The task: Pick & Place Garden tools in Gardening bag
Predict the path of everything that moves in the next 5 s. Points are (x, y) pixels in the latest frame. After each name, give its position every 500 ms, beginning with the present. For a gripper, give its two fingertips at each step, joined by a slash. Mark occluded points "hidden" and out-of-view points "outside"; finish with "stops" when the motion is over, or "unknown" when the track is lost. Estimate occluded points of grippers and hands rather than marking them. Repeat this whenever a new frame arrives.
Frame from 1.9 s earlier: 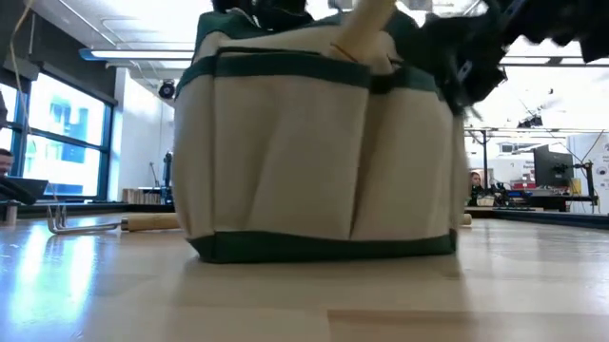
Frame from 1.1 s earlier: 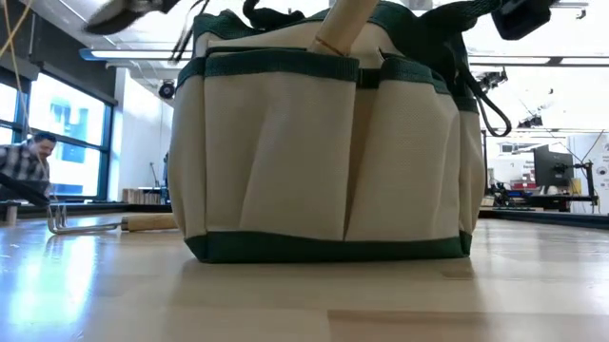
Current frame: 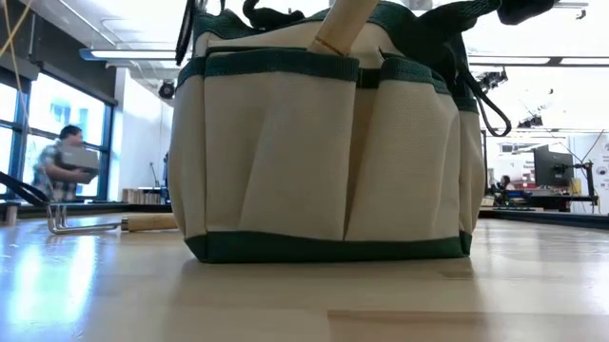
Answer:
beige and green gardening bag: (326, 136) (327, 138) (328, 138) (331, 138) (337, 137) (344, 137) stops
green-handled pruning shears: (195, 21) (231, 32) (224, 49) (223, 59) (223, 67) (223, 76) (212, 84) stops
wooden-handled garden tool: (324, 65) (318, 67) (317, 68) (321, 68) (330, 68) (339, 68) stops
robot's left gripper: outside outside outside (255, 13)/(262, 7) (254, 40)/(271, 27) (243, 20)/outside outside outside outside outside outside
robot's right gripper: outside outside outside outside outside outside (532, 30)/(489, 60) (447, 164)/(448, 168) (440, 209)/(444, 211) (433, 224)/(439, 223) (441, 233)/(447, 230)

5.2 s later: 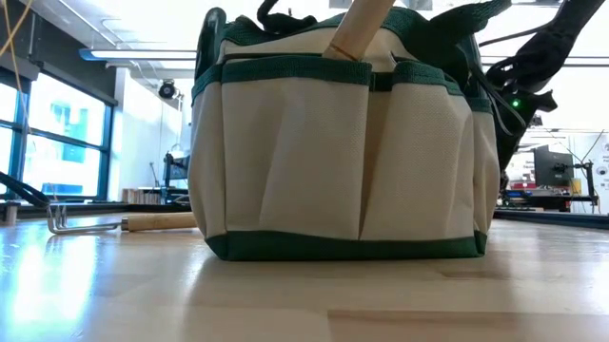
beige and green gardening bag: (344, 137) (344, 137) (344, 137) (344, 137) (344, 137) (344, 137) (344, 137) (344, 137) (353, 138) (376, 139) (383, 140)
green-handled pruning shears: (212, 84) (212, 84) (212, 84) (212, 84) (212, 84) (212, 84) (211, 84) (210, 85) (220, 85) (247, 85) (258, 85)
wooden-handled garden tool: (339, 68) (339, 68) (339, 68) (339, 68) (339, 68) (339, 68) (336, 69) (333, 69) (349, 71) (398, 75) (416, 76)
wooden-handled metal trowel: hidden hidden hidden hidden hidden (514, 8) (498, 10) (472, 15) (473, 29) (514, 60) (514, 77)
robot's left gripper: outside outside outside outside outside outside (177, 5)/outside (97, 109)/outside (33, 112)/outside (0, 88)/outside (19, 88)/outside
robot's right gripper: (444, 237)/(447, 235) (468, 212)/(469, 211) (503, 48)/(501, 53) outside outside outside outside outside (584, 4)/(576, 17) outside (576, 34)/(570, 55)

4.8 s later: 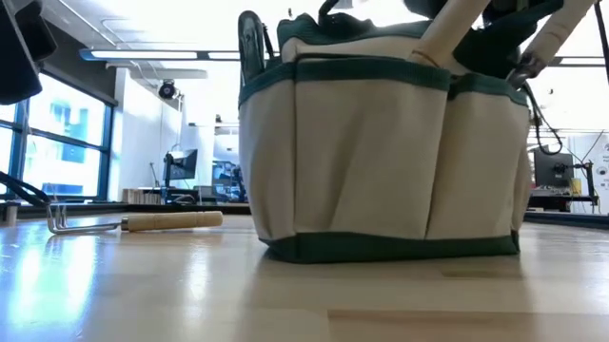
wooden-handled metal trowel: (521, 75) (504, 81) (494, 81) (498, 82) stops
robot's left gripper: (16, 88)/outside (22, 87)/outside (39, 89)/outside (42, 88)/outside (54, 87)/outside (106, 75)/outside (105, 76)/outside (110, 54)/outside (111, 48)/outside (112, 48)/outside (121, 43)/outside
robot's right gripper: (600, 21)/(596, 32) (536, 50)/(535, 72) (480, 45)/(484, 70) outside/(449, 6) outside outside (547, 50)/(538, 67) (503, 10)/(490, 38) (451, 33)/(445, 52) (528, 39)/(523, 52) (571, 46)/(554, 67)

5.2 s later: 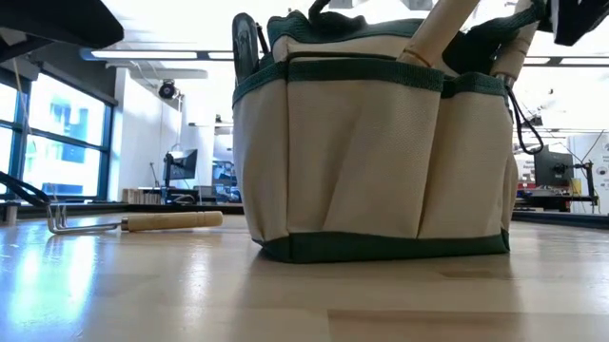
wooden-handled metal trowel: (499, 85) (497, 85) (497, 85) (496, 86) (494, 88) (492, 90) (478, 94) (470, 98) (479, 98) (485, 97) (485, 97)
robot's left gripper: (115, 33)/outside (116, 31)/outside (117, 30)/outside (121, 30)/outside (129, 19)/outside (126, 14)/outside (123, 11)/outside (123, 11)/outside (122, 9)/outside (211, 48)/outside (117, 154)/(106, 143)
robot's right gripper: (569, 48)/(547, 74) (478, 43)/(468, 68) outside/(424, 22) outside outside (547, 55)/(546, 56) (494, 59)/(494, 59) (474, 90)/(474, 90) (525, 105)/(525, 105) outside outside

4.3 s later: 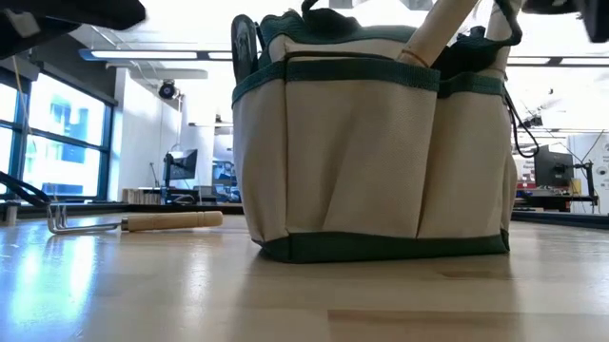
beige and green gardening bag: (374, 139) (374, 139) (374, 139) (374, 139) (375, 135) (381, 135) (386, 135) stops
green-handled pruning shears: (252, 86) (253, 86) (253, 86) (254, 85) (263, 76) (336, 72) (409, 68) (403, 68) stops
wooden-handled garden tool: (405, 76) (405, 76) (405, 76) (405, 76) (417, 74) (441, 80) (464, 85) stops
robot's left gripper: (147, 17)/outside (166, 112)/(163, 54) (143, 152)/(136, 162) (240, 127)/(245, 141) (255, 143)/(260, 145) (297, 110)/(303, 83) (332, 47)/outside (317, 63)/(321, 16) (243, 80)/(231, 57) (234, 89)/(234, 100) (172, 159)/(163, 168)
robot's right gripper: (587, 70)/(587, 70) outside outside (556, 99)/(556, 99) (471, 182)/(471, 182) (435, 164)/(435, 164) (418, 146)/(418, 146) (444, 129)/(444, 129) (508, 43)/(508, 43) outside outside

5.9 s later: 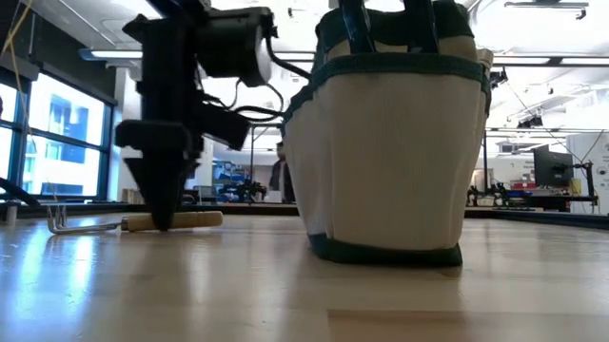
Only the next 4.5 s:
beige and green gardening bag: (386, 134) (386, 134) (386, 134) (386, 134) (386, 134) (386, 134) (386, 134) (386, 134) (386, 134) (408, 132)
wooden-handled hand rake: (135, 221) (129, 219) (124, 217) hidden hidden (236, 7) (293, 12) (307, 32) (293, 62) (314, 72)
robot's left gripper: (172, 218)/(165, 225) (164, 239)/(157, 247) (163, 222)/(161, 224) (183, 27)/(182, 22) outside outside outside outside (284, 3)/outside (335, 34)/(336, 26)

